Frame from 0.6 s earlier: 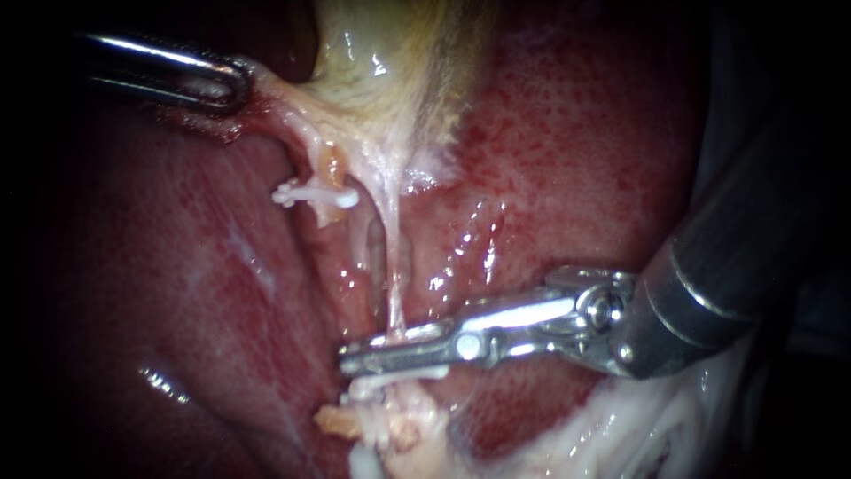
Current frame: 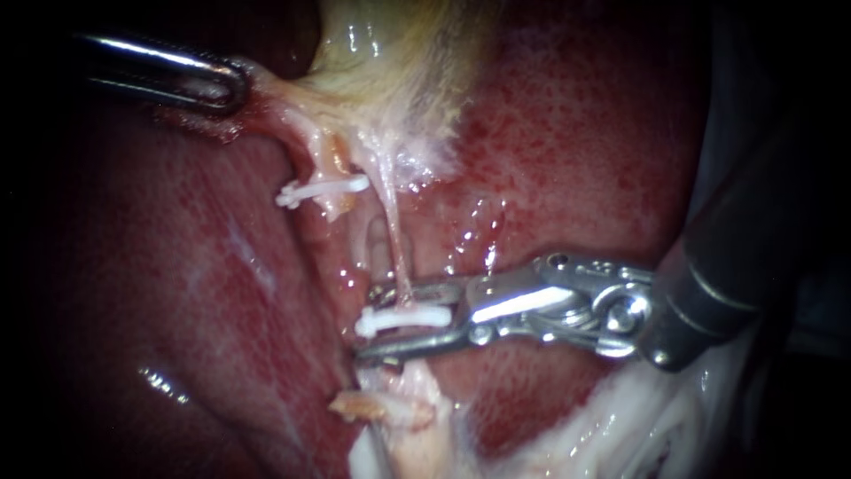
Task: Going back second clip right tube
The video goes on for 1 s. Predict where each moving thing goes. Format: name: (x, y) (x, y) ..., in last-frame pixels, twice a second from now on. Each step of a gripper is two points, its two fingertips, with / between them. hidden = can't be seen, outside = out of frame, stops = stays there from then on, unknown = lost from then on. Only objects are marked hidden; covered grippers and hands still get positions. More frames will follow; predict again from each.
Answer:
right gripper: (371, 293)/(356, 355) (427, 274)/(416, 347) (517, 221)/(513, 305)

